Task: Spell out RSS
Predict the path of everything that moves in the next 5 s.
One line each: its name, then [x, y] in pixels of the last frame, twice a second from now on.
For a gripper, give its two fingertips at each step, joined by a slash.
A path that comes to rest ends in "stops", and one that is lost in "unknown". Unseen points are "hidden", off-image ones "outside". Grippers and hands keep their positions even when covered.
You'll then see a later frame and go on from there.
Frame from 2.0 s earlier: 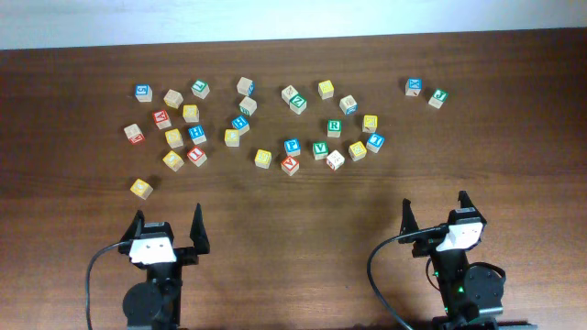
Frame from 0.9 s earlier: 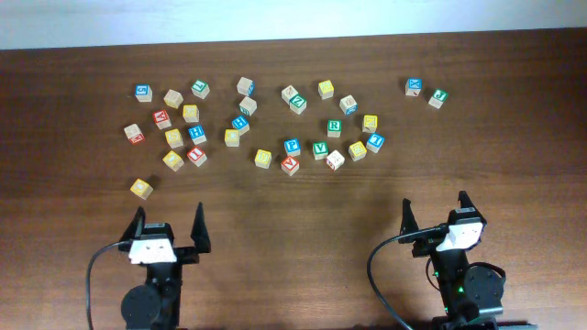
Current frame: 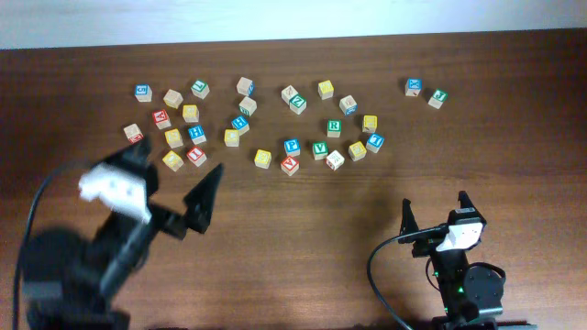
green R block: [334, 128] [334, 128] [334, 128] [334, 128] [334, 128] [334, 128] [334, 128] [324, 140] [299, 170] [273, 199] [264, 212]
robot's left gripper: [153, 140]/[214, 164] [181, 125]/[232, 130] [87, 170]/[134, 139] stops
robot's right gripper: [406, 200]/[453, 194] [406, 200]/[453, 194] [392, 206]/[437, 192] [393, 230]/[439, 185] [340, 61]/[375, 55] [317, 110]/[348, 114] [321, 124]/[342, 124] [324, 124]/[338, 124] [326, 121]/[333, 121] [264, 184]/[270, 183] [257, 210]/[272, 209]

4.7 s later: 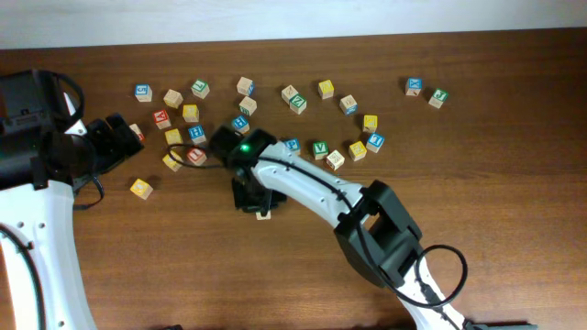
robot's left gripper: [87, 171]/[134, 140] [87, 171]/[134, 140] [87, 171]/[134, 140] [87, 171]/[134, 140] [87, 171]/[134, 140] [115, 165]/[157, 133] [137, 154]/[182, 132] [122, 154]/[169, 137] [129, 167]/[171, 146] [154, 138]/[180, 129] [162, 139]/[179, 133]
robot's right gripper: [258, 208]/[265, 207] [259, 209]/[275, 207] [260, 212]/[272, 211] [301, 129]/[332, 129] [419, 87]/[464, 100] stops

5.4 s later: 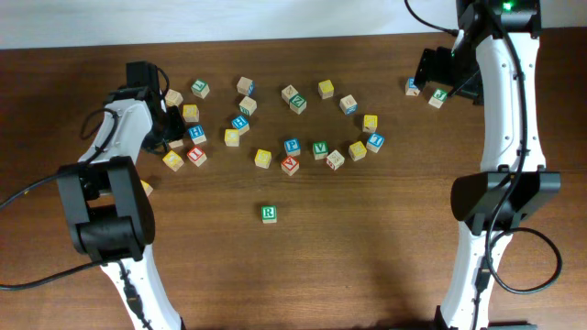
yellow S block: [174, 138] [174, 139] [172, 142] [208, 150] hidden hidden [296, 213] hidden hidden hidden hidden
robot's left gripper: [164, 139]/[177, 134] [166, 142]/[179, 139] [166, 142]/[174, 140] [200, 132]/[208, 129] [289, 204]/[297, 203] [290, 203]/[300, 202] [282, 205]/[306, 204] [297, 214]/[304, 214] [321, 194]/[328, 195] [310, 177]/[325, 178] [305, 178]/[327, 182]

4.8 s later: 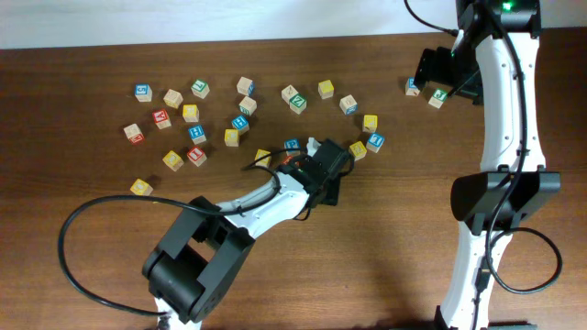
robot's left gripper: [313, 185]/[329, 187] [306, 166]/[325, 189] [311, 168]/[319, 179] [305, 179]/[310, 187] [270, 168]/[280, 174] [254, 173]/[262, 179] [191, 187]/[202, 192] [181, 153]/[210, 152] [177, 184]/[203, 183] [187, 193]/[197, 193] [183, 186]/[191, 187]

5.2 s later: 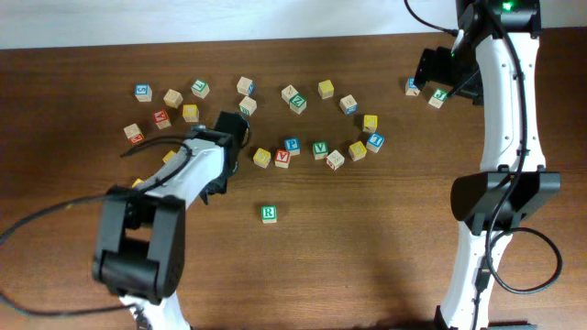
yellow S block: hidden hidden [184, 190] [184, 190] [183, 198] [180, 209] stops
robot's left gripper: [184, 184]/[191, 185] [181, 190]/[190, 193] [191, 157]/[191, 157] [183, 175]/[183, 175] [185, 179]/[185, 179] [199, 169]/[199, 169] [91, 169]/[109, 155] [86, 215]/[119, 182] [148, 225]/[181, 201] [169, 215]/[181, 205] [168, 218]/[188, 200]

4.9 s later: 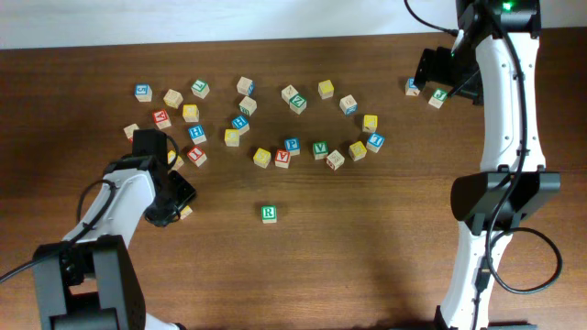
yellow S block: [182, 210] [183, 210] [183, 209] [184, 210] [187, 190] hidden hidden hidden hidden [285, 208] [285, 208]
robot's left gripper: [171, 215]/[184, 203] [175, 216]/[185, 207] [165, 209]/[190, 191] [170, 211]/[188, 200] [177, 203]/[185, 198] [290, 178]/[297, 181] [302, 201]/[306, 210] [287, 202]/[291, 215] [283, 189]/[291, 218] [280, 105]/[319, 135] [179, 117]/[223, 100]

